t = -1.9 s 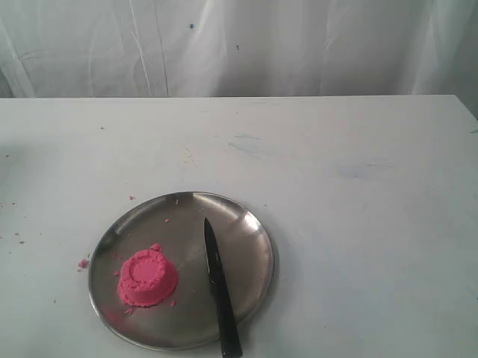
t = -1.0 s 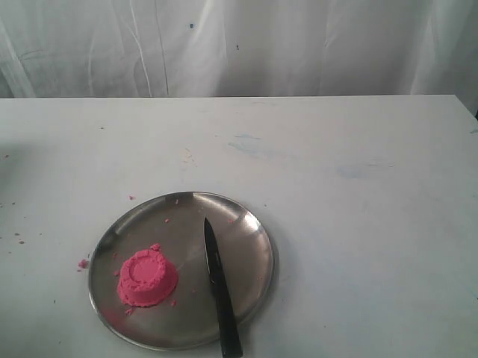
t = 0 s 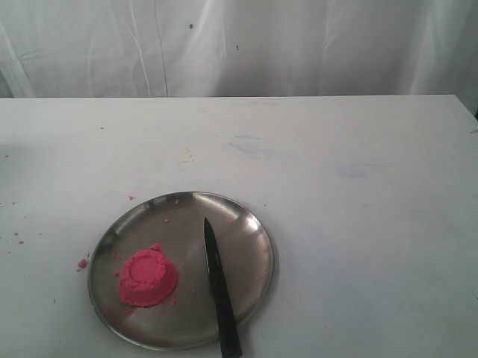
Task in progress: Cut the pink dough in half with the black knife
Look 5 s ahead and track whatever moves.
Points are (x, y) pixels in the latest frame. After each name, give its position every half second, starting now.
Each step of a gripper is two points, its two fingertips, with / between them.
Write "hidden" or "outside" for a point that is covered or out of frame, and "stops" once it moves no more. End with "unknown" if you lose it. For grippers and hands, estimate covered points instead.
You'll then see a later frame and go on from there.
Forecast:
black knife: (220, 288) (220, 288) (220, 288) (220, 288) (220, 288) (220, 288) (220, 288) (220, 288) (220, 288) (220, 288) (231, 294)
robot's right gripper: outside outside (443, 201)/(443, 201) (279, 279)/(279, 279) (246, 326)/(267, 333) (230, 337)/(254, 344) (225, 351)/(250, 355) outside (218, 302)/(253, 295) (209, 304)/(242, 289) (221, 313)/(243, 302)

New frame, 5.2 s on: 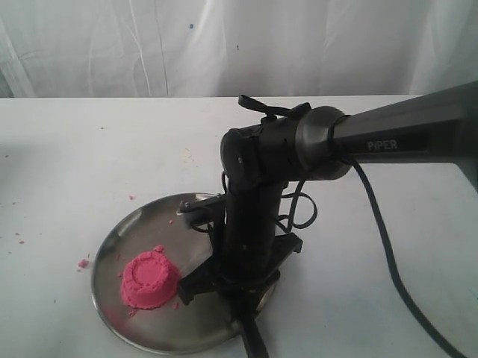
black knife: (236, 296) (238, 295) (239, 294) (242, 293) (246, 304) (246, 301) (246, 299) (242, 295) stops
robot's right gripper: (226, 320)/(248, 309) (224, 326)/(254, 309) (232, 313)/(247, 303) (240, 314)/(254, 305) (248, 328)/(264, 316) (236, 316)/(255, 303) (228, 302)/(243, 292) (224, 304)/(248, 288) (262, 251)/(285, 235) (271, 308)/(302, 297) (270, 344)/(301, 332)

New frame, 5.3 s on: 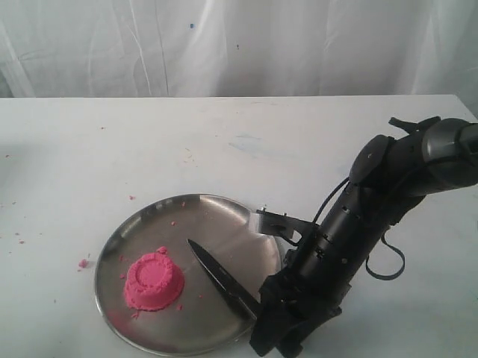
black knife: (241, 296) (242, 295) (242, 294) (260, 259) (289, 203) (305, 170) (299, 174) (294, 183) stops
robot's left gripper: outside outside outside outside outside (20, 183)/(23, 186) (141, 201)/(143, 204) (140, 171)/(143, 173) (98, 237)/(100, 240) (118, 287)/(119, 289) (117, 297)/(119, 300)
robot's right gripper: (253, 353)/(283, 346) outside (258, 357)/(268, 357) (255, 318)/(265, 315) (320, 236)/(332, 230) (338, 225)/(350, 216) (321, 239)/(332, 231) (315, 234)/(327, 227) (313, 235)/(325, 228) stops

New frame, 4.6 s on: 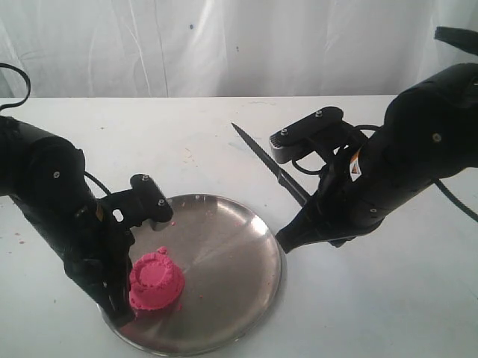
black knife: (293, 185) (292, 184) (290, 184) (282, 191) (263, 209) (239, 232) (219, 250) (218, 253) (217, 255) stops
pink dough: (154, 280) (157, 278) (174, 264) (186, 254) stops
robot's left gripper: (121, 288)/(123, 291) (121, 296)/(123, 299) (146, 276)/(148, 278) (163, 225)/(165, 227) (156, 196)/(158, 198) (170, 179)/(172, 181) (150, 181)/(153, 183) (157, 199)/(160, 201) (161, 202)/(164, 203) (177, 220)/(179, 221) (175, 222)/(177, 224)
robot's right gripper: (311, 235)/(323, 228) (310, 235)/(323, 228) (308, 235)/(320, 228) (310, 238)/(322, 231) (295, 277)/(306, 267) (256, 284)/(266, 275) (255, 295)/(264, 284) (257, 292)/(265, 281) (257, 299)/(265, 288) (257, 299)/(265, 288) (258, 303)/(265, 292)

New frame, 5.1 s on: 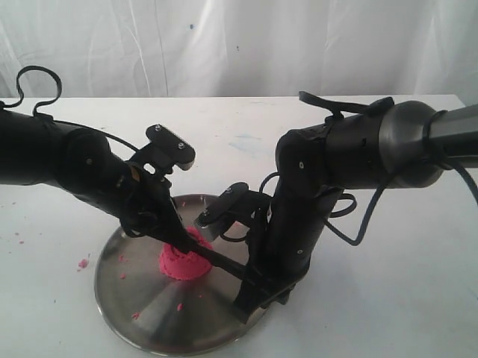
robot's left gripper: (175, 223)/(178, 224) (176, 224)/(178, 226) (176, 224)/(178, 226) (168, 228)/(170, 230) (167, 230)/(169, 232) (167, 229)/(169, 231) (166, 212)/(168, 213) (148, 214)/(151, 215) (162, 220)/(164, 221) (166, 224)/(169, 225) (165, 231)/(168, 232)

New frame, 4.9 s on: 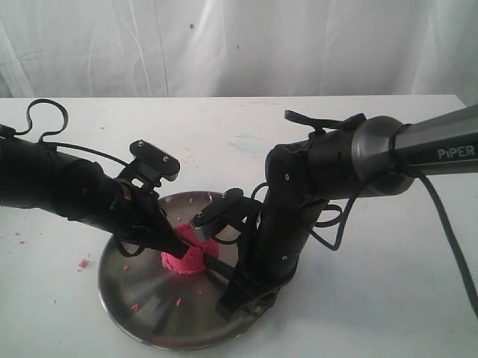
black knife: (212, 263) (212, 263) (212, 263) (211, 264) (211, 267) (211, 267) (211, 268) (211, 268) (213, 274) (213, 278) (209, 286)
pink dough: (190, 249) (190, 249) (190, 249) (191, 250) (190, 254) (190, 254) (190, 254) (190, 255) (195, 260) (198, 263) (199, 269)
round metal plate: (191, 271) (191, 271) (192, 271) (193, 271) (193, 274) (193, 274) (193, 274) (193, 274) (200, 278) (204, 280) (207, 283)
robot's left gripper: (165, 230)/(168, 231) (165, 231)/(167, 232) (165, 232)/(167, 233) (165, 232)/(167, 234) (165, 222)/(167, 223) (168, 216)/(170, 218) (168, 227)/(171, 228) (169, 220)/(171, 221) (138, 143)/(140, 145) stops
robot's right gripper: (251, 310)/(259, 300) (251, 311)/(259, 301) (252, 313)/(260, 303) (250, 317)/(259, 307) (250, 322)/(259, 313) (250, 322)/(258, 312) (250, 322)/(258, 313) (250, 323)/(258, 313) (255, 331)/(263, 321) (256, 334)/(264, 324) (251, 345)/(259, 336)

